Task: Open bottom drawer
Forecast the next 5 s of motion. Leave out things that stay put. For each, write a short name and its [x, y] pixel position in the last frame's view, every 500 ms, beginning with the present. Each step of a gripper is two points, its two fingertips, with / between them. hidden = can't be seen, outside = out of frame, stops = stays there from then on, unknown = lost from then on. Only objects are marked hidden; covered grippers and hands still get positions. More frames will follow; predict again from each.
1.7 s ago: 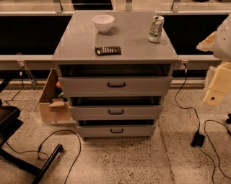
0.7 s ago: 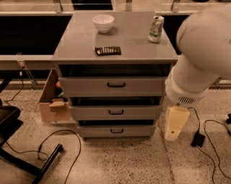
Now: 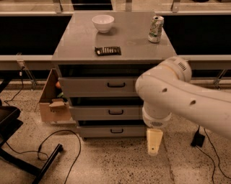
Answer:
robot gripper with yellow fingers: [153, 155]/[152, 141] [151, 158]/[151, 144] [147, 160]/[147, 146] [141, 158]/[141, 145] [136, 151]/[136, 139] [138, 150]/[138, 138] [138, 148]/[138, 137] [138, 148]/[138, 137] [137, 149]/[137, 138] stops

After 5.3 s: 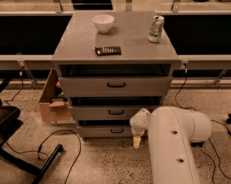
grey drawer with black handle: [117, 128] [117, 128] [117, 128] [117, 128] [117, 128] [117, 129] [117, 130] [117, 132] stops
robot gripper with yellow fingers: [136, 149]/[136, 138] [135, 148]/[135, 136] [135, 148]/[135, 135] [135, 142]/[135, 130] [135, 139]/[135, 127] [136, 139]/[135, 127] [136, 139]/[136, 128] [137, 142]/[137, 132] stops

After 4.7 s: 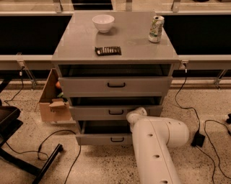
grey drawer with black handle: [117, 133] [117, 133] [117, 133] [117, 134] [117, 138] [117, 140] [117, 140] [117, 141] [117, 141] stops
robot gripper with yellow fingers: [137, 143]/[137, 134] [137, 144]/[137, 133] [136, 148]/[136, 135] [136, 151]/[137, 139] [138, 150]/[138, 143] [139, 154]/[139, 147] [140, 155]/[140, 148] [140, 155]/[140, 149] [141, 156]/[141, 150] [142, 157]/[142, 151] [142, 159]/[142, 153]

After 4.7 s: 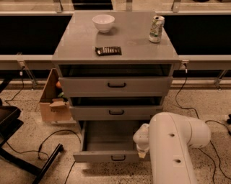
robot gripper with yellow fingers: [142, 158]/[142, 152] [143, 159]/[143, 153] [143, 161]/[143, 155] [144, 163]/[144, 156] [144, 165]/[144, 157] [143, 167]/[144, 157] [142, 174]/[143, 160] [144, 176]/[145, 162] [147, 174]/[147, 162] [149, 172]/[148, 161] [149, 176]/[149, 164]

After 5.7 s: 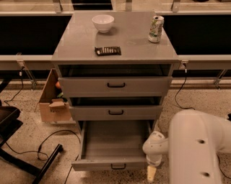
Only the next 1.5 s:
robot gripper with yellow fingers: [150, 182]/[150, 167] [160, 176]/[160, 164] [177, 175]/[177, 162] [190, 174]/[190, 162]

